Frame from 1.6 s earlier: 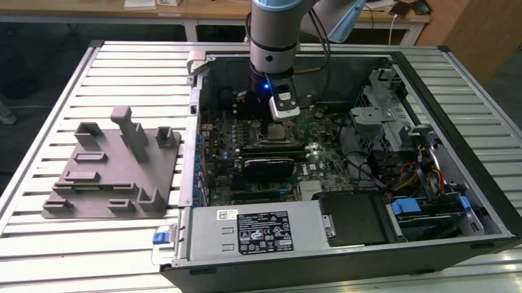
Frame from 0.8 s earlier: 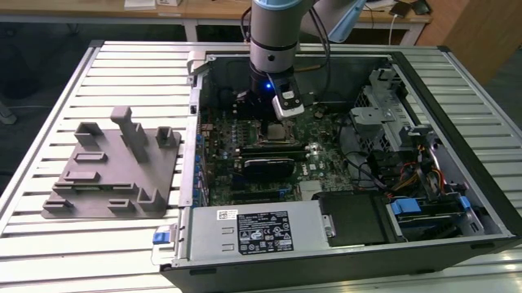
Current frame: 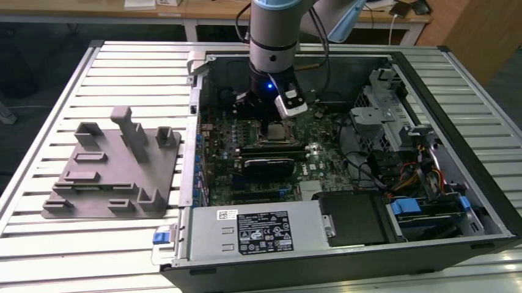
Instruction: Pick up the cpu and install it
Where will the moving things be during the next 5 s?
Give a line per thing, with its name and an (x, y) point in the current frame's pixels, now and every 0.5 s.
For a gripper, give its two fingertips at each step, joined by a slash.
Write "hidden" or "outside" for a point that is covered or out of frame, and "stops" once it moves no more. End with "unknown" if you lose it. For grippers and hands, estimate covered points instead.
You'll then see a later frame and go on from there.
gripper: (264, 133)/(264, 133) (263, 134)/(263, 134) (263, 134)/(263, 134) (264, 134)/(263, 134) (265, 134)/(265, 134) (265, 133)/(265, 133) (266, 130)/(265, 130) (266, 130)/(266, 130) (274, 130)/(273, 130) (277, 129)/(277, 129) (278, 126)/(278, 126)

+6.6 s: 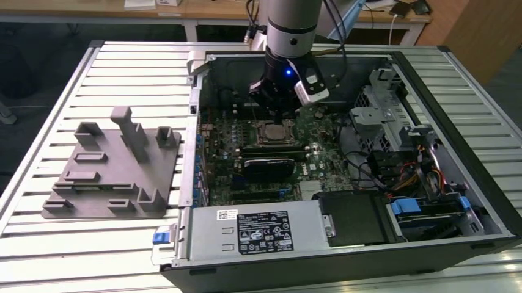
gripper: (277, 124)/(277, 124) (277, 124)/(277, 124) (277, 123)/(277, 123) (277, 121)/(277, 121) (278, 119)/(277, 119) (278, 117)/(278, 117) (278, 116)/(278, 116) (278, 116)/(278, 116) (276, 116)/(275, 116) (270, 116)/(270, 116) (264, 116)/(264, 116)

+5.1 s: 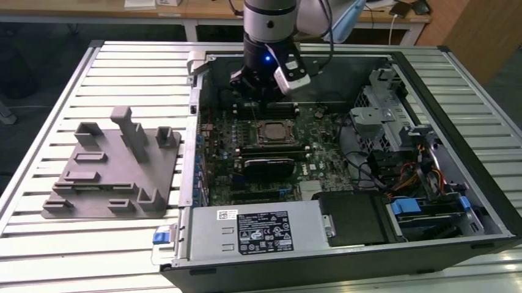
metal CPU socket lever: (254, 115) (254, 115) (254, 115) (254, 115) (254, 115) (254, 114) (256, 113) (263, 114) (269, 115) stops
gripper: (262, 116)/(262, 116) (256, 117)/(256, 117) (251, 116)/(250, 116) (246, 112)/(246, 112) (244, 108)/(244, 108) (244, 104)/(244, 104) (248, 105)/(247, 105) (254, 105)/(254, 105) (260, 105)/(260, 105) (265, 105)/(265, 105) (269, 106)/(268, 106)

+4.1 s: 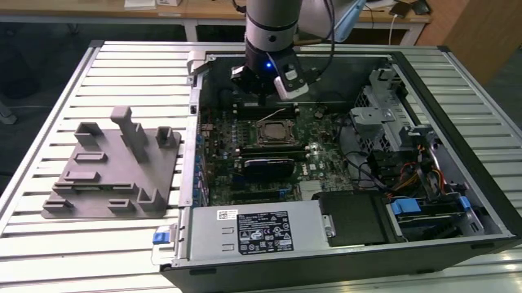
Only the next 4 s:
gripper: (261, 105)/(261, 105) (266, 106)/(265, 106) (269, 106)/(269, 106) (270, 106)/(269, 106) (270, 106)/(270, 106) (273, 107)/(273, 107) (275, 108)/(275, 108) stops

